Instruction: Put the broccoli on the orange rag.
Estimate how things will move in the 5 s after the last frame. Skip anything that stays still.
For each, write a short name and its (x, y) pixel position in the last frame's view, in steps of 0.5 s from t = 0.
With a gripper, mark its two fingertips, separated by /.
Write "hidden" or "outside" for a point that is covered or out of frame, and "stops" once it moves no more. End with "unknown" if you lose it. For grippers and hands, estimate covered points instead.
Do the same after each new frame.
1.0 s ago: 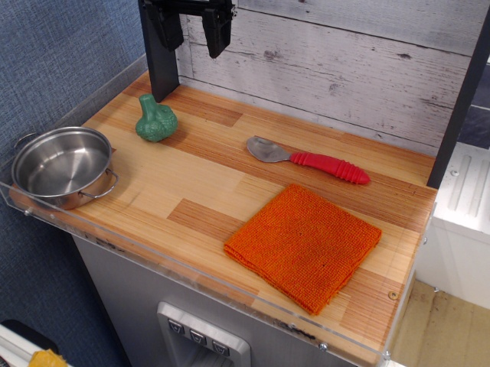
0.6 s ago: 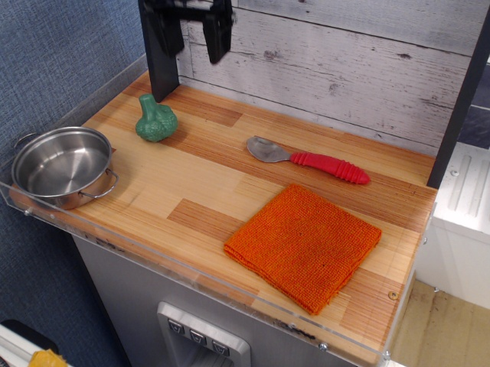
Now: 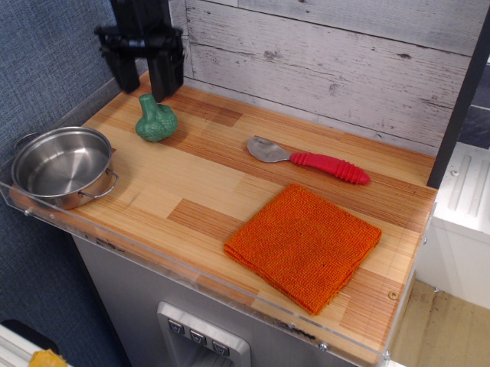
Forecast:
green toy broccoli: (156, 121) (156, 121) (155, 121) (158, 120) (171, 118) (229, 156) (277, 196) (292, 242) (299, 265) stops
black robot gripper: (131, 90)/(162, 96) (119, 97)/(159, 101) (132, 102)/(152, 103) (136, 101)/(153, 103) (148, 96)/(165, 99) (207, 133)/(225, 139) (256, 169)/(276, 179) (273, 213)/(294, 225) (278, 232)/(303, 249) (259, 206)/(307, 240) (244, 171)/(296, 200)

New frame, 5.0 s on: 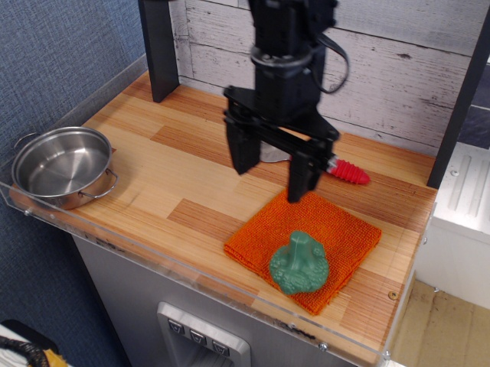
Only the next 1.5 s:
black robot gripper: (244, 171)/(296, 200) (166, 131)/(222, 152) (81, 102)/(143, 116) (38, 93)/(97, 101)

